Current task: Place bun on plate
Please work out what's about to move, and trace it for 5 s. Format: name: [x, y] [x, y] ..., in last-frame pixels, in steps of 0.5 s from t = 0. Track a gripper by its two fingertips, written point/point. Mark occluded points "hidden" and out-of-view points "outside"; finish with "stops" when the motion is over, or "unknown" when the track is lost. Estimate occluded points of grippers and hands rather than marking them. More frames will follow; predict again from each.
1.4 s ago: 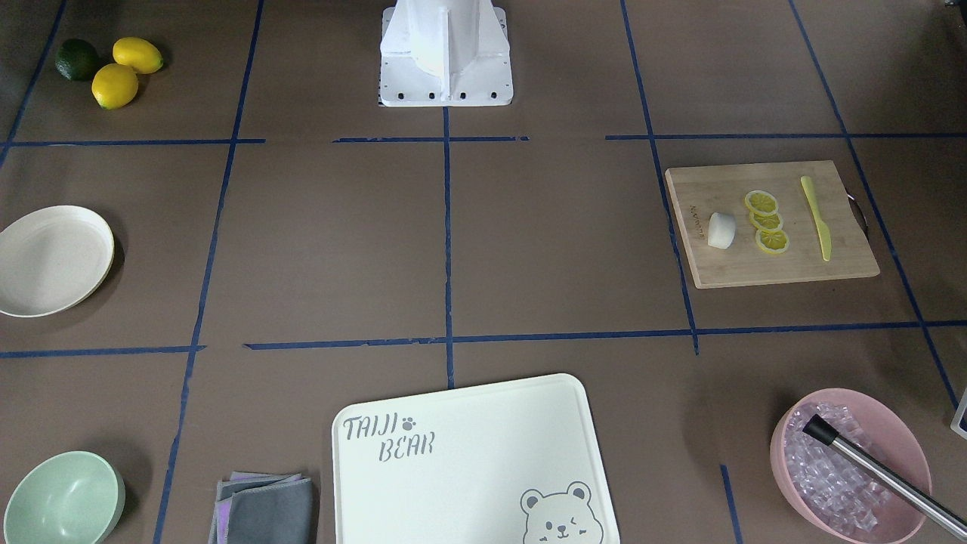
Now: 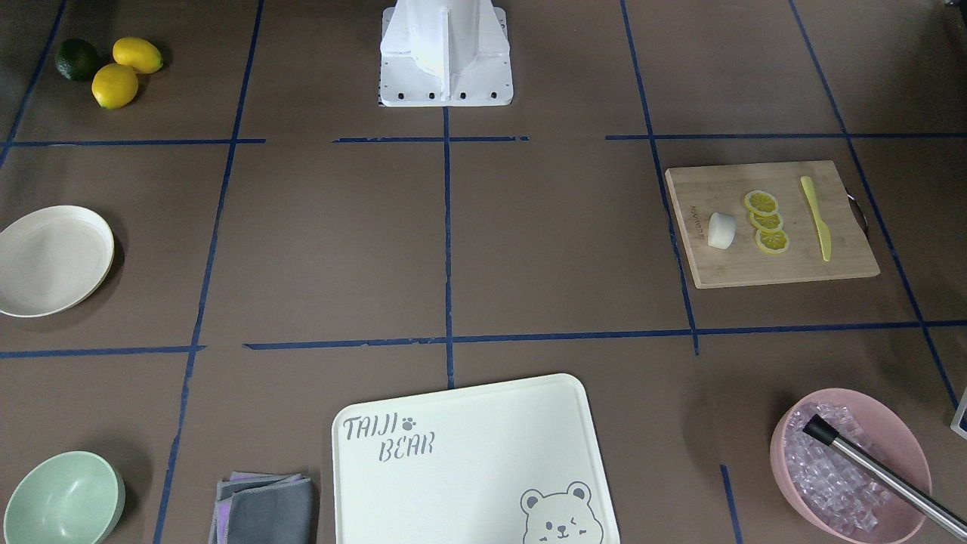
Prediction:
round white plate: [50, 261] [50, 261] [50, 261] [50, 261] [87, 257] [124, 253] [246, 241] [377, 231] [434, 239] [438, 240] [442, 242]
robot's left gripper: outside outside outside outside outside outside/[965, 188] outside/[965, 184] outside/[962, 184] outside/[951, 182] outside/[943, 183] [905, 199]/[856, 189]
robot's right gripper: outside outside outside [17, 259]/outside [11, 262]/outside [29, 258]/[27, 258] [189, 241]/[187, 241] [343, 227]/[341, 227] [381, 230]/[379, 230] [391, 230]/[389, 230] [397, 231]/[382, 230]

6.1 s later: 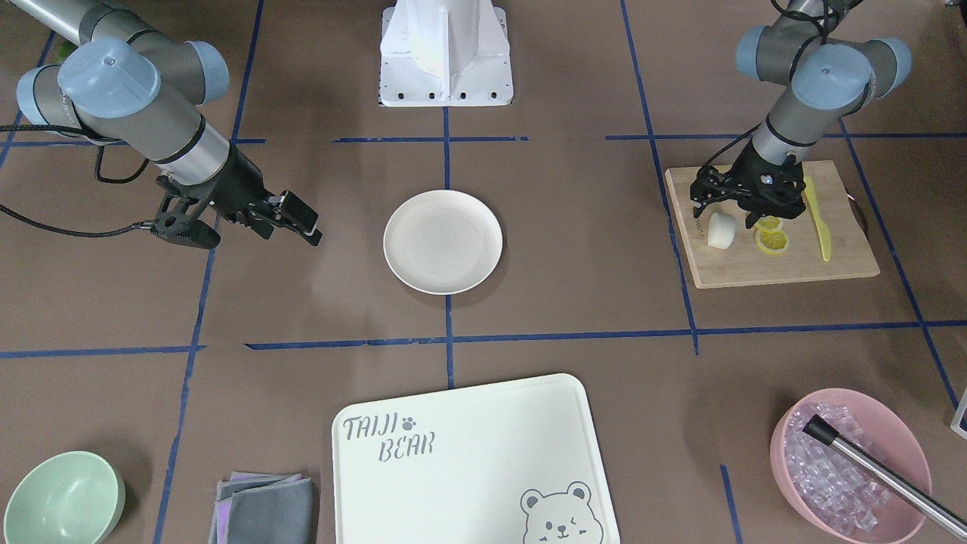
small white bun: [721, 230] [721, 230] [718, 231] [716, 232] [649, 227] [555, 218] [462, 209] [450, 221] [445, 232] stops
robot's left gripper: [743, 226]/[695, 216] [734, 234]/[687, 224] [735, 239]/[693, 231] [717, 239]/[703, 236] [668, 236]/[659, 235] [535, 192]/[526, 192] [462, 210]/[453, 210] [453, 235]/[444, 236] [451, 234]/[439, 234] [459, 239]/[426, 240] [505, 211]/[450, 211]
robot's right gripper: [317, 242]/[272, 236] [316, 243]/[272, 237] [315, 244]/[270, 238] [315, 246]/[270, 240] [261, 242]/[217, 236] [120, 231]/[71, 230] [78, 222]/[28, 224] stops

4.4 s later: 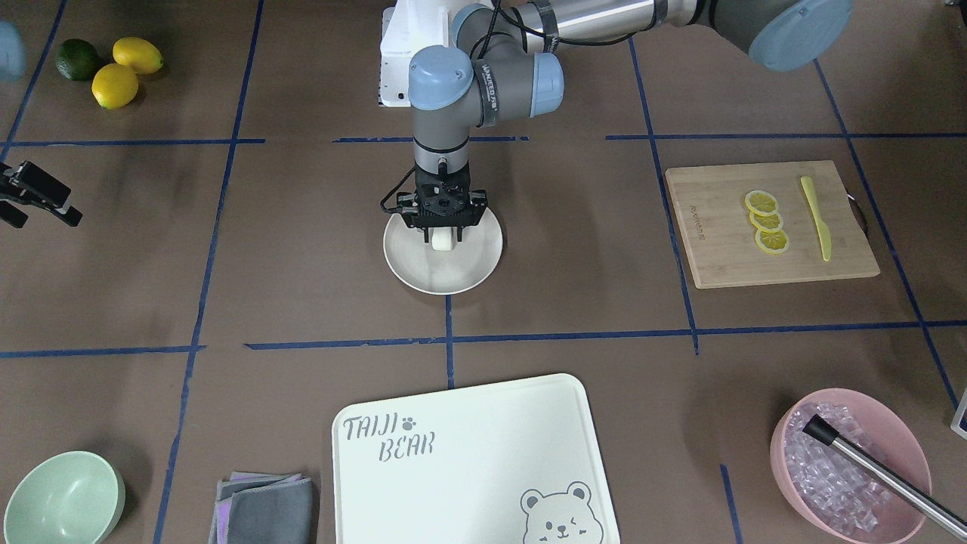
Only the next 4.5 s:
robot's left gripper: [457, 238]/[429, 239] [487, 219]/[433, 220] [605, 185]/[547, 179] [757, 195]/[695, 185] [951, 222]/[885, 204] outside/[960, 197] outside/[958, 190] outside/[955, 182] outside/[956, 186] outside
robot's right gripper: [76, 222]/[25, 224] [76, 224]/[25, 225] [66, 225]/[15, 226] [6, 228]/outside outside outside outside outside outside outside

